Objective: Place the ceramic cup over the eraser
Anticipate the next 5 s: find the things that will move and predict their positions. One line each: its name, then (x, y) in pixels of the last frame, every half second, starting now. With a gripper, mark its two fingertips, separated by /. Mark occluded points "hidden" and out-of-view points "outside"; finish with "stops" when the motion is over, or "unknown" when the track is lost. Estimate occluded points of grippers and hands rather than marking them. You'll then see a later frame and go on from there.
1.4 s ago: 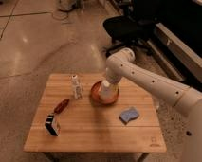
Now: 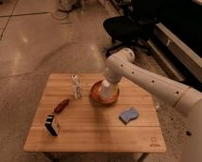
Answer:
white ceramic cup: (106, 90) (106, 90) (106, 90) (106, 90) (105, 90) (104, 88) (105, 84) (104, 78) (98, 84) (92, 93) (81, 100)
robot's right gripper: (110, 93)/(101, 76) (110, 93)/(101, 76) (110, 92)/(101, 75) (108, 94)/(99, 78) (107, 91)/(98, 80) (103, 86)/(100, 82) (102, 79)/(102, 78) (100, 75)/(99, 74) (96, 81)/(95, 80) (90, 90)/(88, 89) (77, 96)/(75, 96)

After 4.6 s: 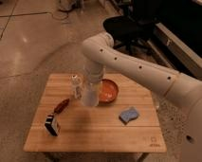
white ceramic cup: (91, 95) (79, 101) (72, 105) (68, 105) (63, 106) (56, 111) (52, 114) (51, 117) (51, 121) (50, 125) (49, 127)
robot's right gripper: (87, 92)/(86, 91) (74, 98)/(72, 98) (71, 101)/(69, 100) (71, 100)/(69, 100) (61, 100)/(59, 100) (53, 105)/(52, 105) (47, 109)/(46, 109) (48, 112)/(46, 112) (45, 119)/(43, 118) (51, 122)/(36, 121) (56, 123)/(31, 121)

